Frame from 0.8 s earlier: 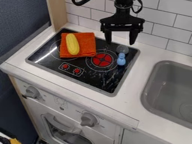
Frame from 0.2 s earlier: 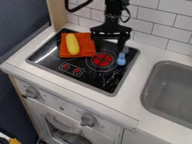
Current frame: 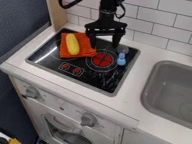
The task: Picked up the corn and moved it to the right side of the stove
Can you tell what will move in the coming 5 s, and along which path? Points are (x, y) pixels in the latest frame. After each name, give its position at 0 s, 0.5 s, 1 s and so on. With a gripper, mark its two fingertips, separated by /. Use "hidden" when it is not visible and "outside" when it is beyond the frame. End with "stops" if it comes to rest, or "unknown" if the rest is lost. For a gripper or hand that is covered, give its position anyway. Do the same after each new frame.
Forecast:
yellow toy corn: (73, 44) (73, 44) (73, 44) (73, 44) (72, 44) (77, 41) (105, 49) (134, 62) (139, 75) (136, 83) (134, 83)
black robot gripper: (93, 48)/(115, 48) (79, 45)/(99, 43) (69, 45)/(88, 42) (67, 49)/(82, 47) (65, 49)/(79, 47) (70, 45)/(85, 44) (97, 53)/(114, 54) (124, 65)/(143, 68) (128, 76)/(147, 82) (126, 84)/(145, 91) (122, 83)/(145, 92)

